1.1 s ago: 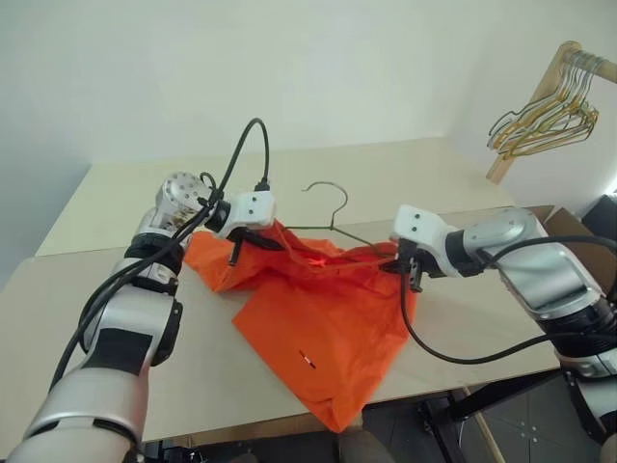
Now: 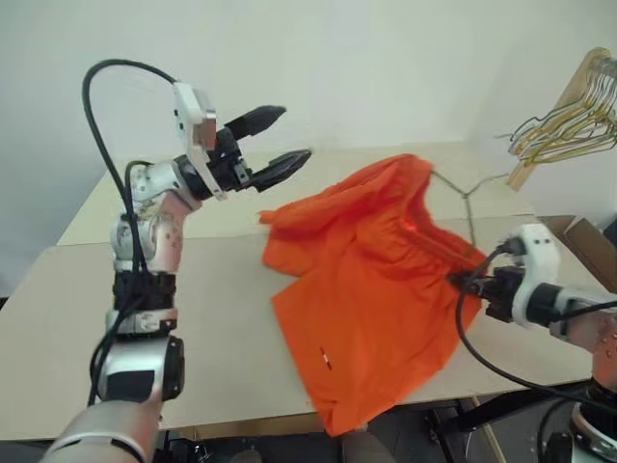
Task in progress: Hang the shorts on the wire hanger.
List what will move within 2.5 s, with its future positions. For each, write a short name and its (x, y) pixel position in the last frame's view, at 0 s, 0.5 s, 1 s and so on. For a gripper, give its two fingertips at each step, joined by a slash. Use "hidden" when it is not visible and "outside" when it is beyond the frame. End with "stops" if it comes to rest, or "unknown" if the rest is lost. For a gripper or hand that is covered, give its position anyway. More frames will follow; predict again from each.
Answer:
orange shorts: (371, 280) (523, 267) (569, 286) (577, 295) (582, 299) (585, 302)
left gripper: (286, 109)/(311, 151) (327, 113)/(366, 144) (338, 124)/(375, 158) (336, 128)/(373, 163) (332, 129)/(369, 165) (323, 129)/(361, 165)

